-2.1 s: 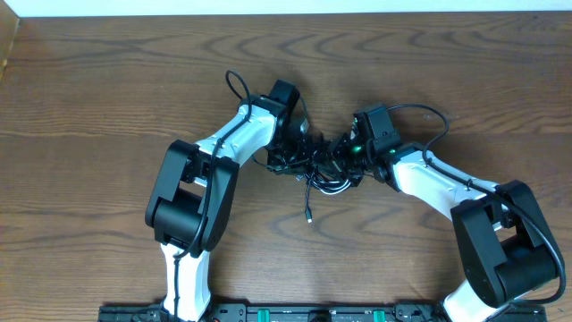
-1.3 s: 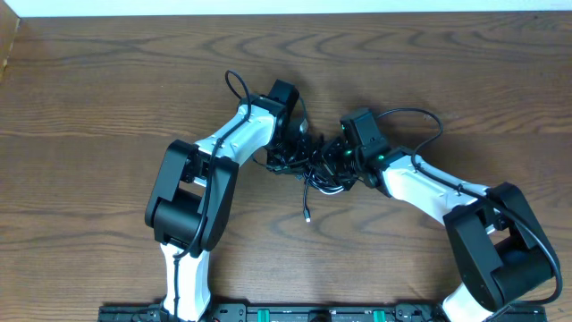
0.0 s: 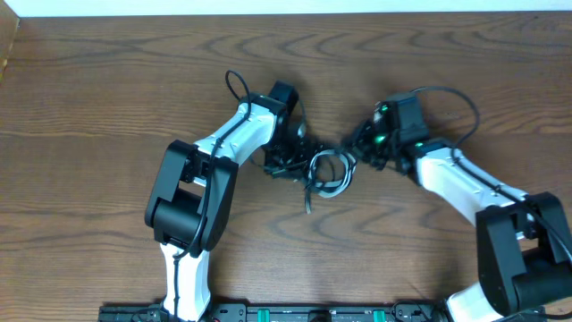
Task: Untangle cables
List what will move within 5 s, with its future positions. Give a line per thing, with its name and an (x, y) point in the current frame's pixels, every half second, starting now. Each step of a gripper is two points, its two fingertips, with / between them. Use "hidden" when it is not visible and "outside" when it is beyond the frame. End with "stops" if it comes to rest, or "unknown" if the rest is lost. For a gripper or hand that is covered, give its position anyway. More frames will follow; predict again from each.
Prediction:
black cable: (325, 174) (312, 177) (312, 176) (312, 174) (313, 174) (314, 173) (315, 172) (315, 170) (315, 170) (315, 167) (316, 159)
white cable: (332, 173) (316, 180) (315, 178) (315, 176) (317, 176) (317, 174) (318, 173) (318, 171) (318, 171) (319, 168) (320, 160)
robot's left gripper: (307, 180)/(309, 179) (291, 185)/(292, 184) (295, 182)/(296, 181) (296, 180)/(297, 179) (299, 181)/(300, 181) (299, 179)/(300, 178) (300, 176)/(301, 175) stops
robot's right gripper: (343, 141)/(343, 141) (349, 125)/(355, 130) (309, 155)/(316, 159) (304, 174)/(310, 177) (305, 170)/(311, 172) (304, 172)/(309, 174) (302, 163)/(309, 167) (306, 177)/(312, 180) (300, 170)/(307, 173) (307, 160)/(307, 160) (329, 142)/(329, 142)

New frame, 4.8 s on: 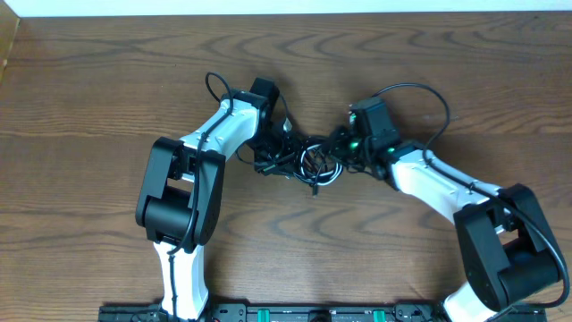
black cable: (316, 162) (316, 154) (309, 162) (304, 162) (314, 157) stops
white cable: (321, 164) (318, 155) (310, 166) (305, 166) (314, 159) stops
robot's left gripper: (300, 175)/(301, 174) (299, 176)/(301, 175) (293, 175)/(295, 175) (278, 178)/(280, 178) (263, 153)/(294, 147) (298, 155)/(327, 151) (308, 165)/(330, 162) (317, 162)/(339, 157) (321, 159)/(336, 155) (322, 155)/(327, 154) (323, 156)/(325, 155)
robot's right gripper: (323, 145)/(323, 145) (329, 128)/(329, 128) (339, 112)/(339, 112) (377, 116)/(379, 120) (362, 139)/(370, 148) (355, 165)/(363, 170) (341, 158)/(354, 161) (343, 156)/(354, 155) (342, 157)/(352, 156) (338, 160)/(346, 156) (327, 167)/(337, 162)

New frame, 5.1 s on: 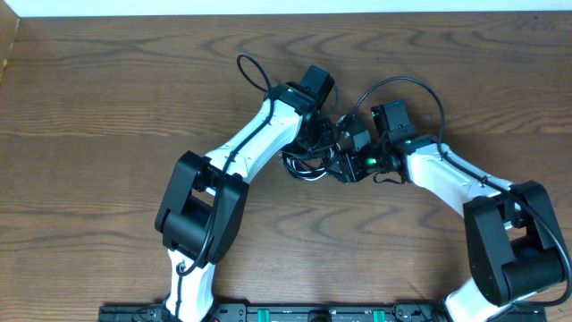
robot's left gripper: (323, 156)/(324, 156) (323, 158)/(324, 157) (321, 159)/(322, 159) (318, 160)/(320, 160) (307, 161)/(308, 161) (307, 153)/(308, 153) (288, 133)/(291, 132) (265, 143)/(287, 132) (277, 169)/(302, 159) (294, 169)/(317, 158) (298, 161)/(299, 160)
robot's right gripper: (326, 168)/(336, 163) (325, 161)/(337, 158) (317, 166)/(330, 165) (314, 170)/(326, 171) (329, 170)/(332, 171) (337, 169)/(337, 169) (339, 168)/(339, 168) (339, 165)/(339, 165) (338, 157)/(338, 157) stops

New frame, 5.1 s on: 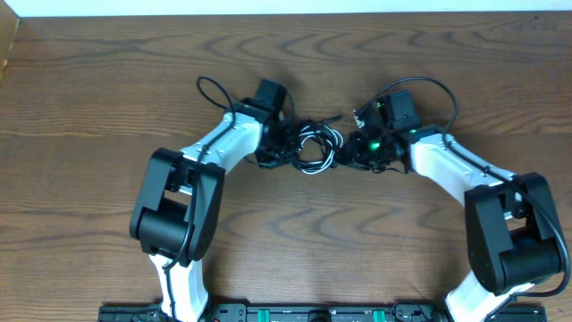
black cable: (317, 144) (299, 120) (293, 111) (294, 108) (310, 120) (314, 122) (314, 123) (320, 125) (323, 130) (325, 135) (328, 139)
white cable: (318, 148) (289, 112) (272, 101) (265, 103) (278, 123) (295, 125) (313, 130) (321, 133) (320, 141) (319, 147) (321, 149)
robot's left gripper: (294, 158)/(296, 157) (270, 109)/(271, 108) (228, 72)/(229, 71) (243, 90)/(244, 90) (256, 113)/(257, 113) (279, 109)/(280, 109) (304, 114)/(305, 114) (312, 117)/(313, 117) (312, 125)/(313, 125) (315, 130)/(316, 131) (310, 151)/(311, 152)
robot's right gripper: (336, 158)/(336, 158) (351, 161)/(351, 161) (372, 142)/(372, 142) (392, 123)/(392, 123) (422, 114)/(422, 114) (391, 122)/(391, 122) (344, 133)/(344, 133) (330, 130)/(331, 129) (338, 114)/(339, 111) (360, 104)/(361, 106) (361, 95)/(368, 100)

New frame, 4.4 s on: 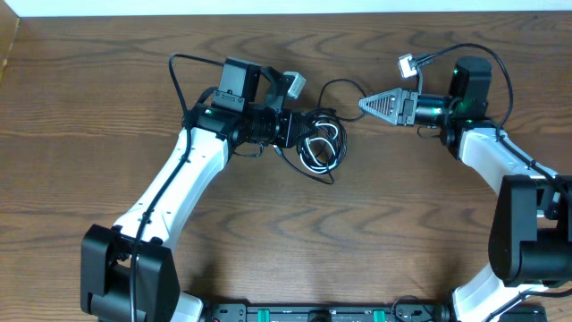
black cable: (324, 134) (328, 138) (330, 140) (325, 115) (335, 94) (348, 88) (361, 100) (369, 109) (383, 108) (399, 104) (399, 121)
white cable: (319, 147) (321, 149) (323, 149) (324, 123) (334, 102) (346, 98) (359, 111) (358, 117) (354, 121) (351, 126) (339, 148)
robot's left gripper: (315, 129)/(316, 130) (310, 150)/(311, 151) (311, 132)/(312, 133) (309, 103)/(310, 103) (317, 78)/(317, 78) (323, 74)/(323, 74) (346, 90)/(346, 90) (348, 98)/(348, 98) (347, 97)/(347, 96) (342, 100)/(342, 100) (334, 131)/(335, 131)
robot's right gripper: (360, 104)/(361, 105) (361, 95)/(366, 99) (386, 102)/(399, 111) (378, 104)/(389, 110) (368, 79)/(373, 81) (356, 77)/(358, 85) (340, 86)/(341, 88) (377, 109)/(377, 109) (473, 99)/(473, 99) (531, 37)/(531, 37) (517, 38)/(517, 38)

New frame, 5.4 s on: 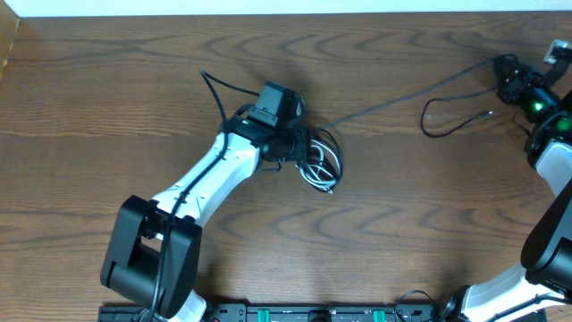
black cable: (389, 132) (390, 135) (392, 138) (393, 140) (367, 146) (375, 143) (375, 136) stops
white cable: (321, 165) (321, 166) (322, 167) (323, 168) (267, 151) (268, 143) (285, 142) stops
robot's left gripper: (303, 147)/(305, 147) (244, 138)/(274, 137) (273, 146)/(300, 138) (296, 177)/(300, 175) (214, 158)/(239, 159) (209, 112)/(238, 112) (240, 121)/(270, 117) (244, 122)/(273, 117) (247, 135)/(276, 130) (249, 143)/(277, 139) (251, 142)/(278, 138)
robot's right gripper: (496, 59)/(496, 59) (493, 69)/(493, 69) (486, 65)/(486, 65) (485, 84)/(485, 84) (521, 122)/(521, 122) (563, 132)/(563, 132) (522, 91)/(563, 106) (504, 90)/(551, 105) (383, 77)/(403, 78) (331, 128)/(344, 133) (325, 151)/(325, 151)

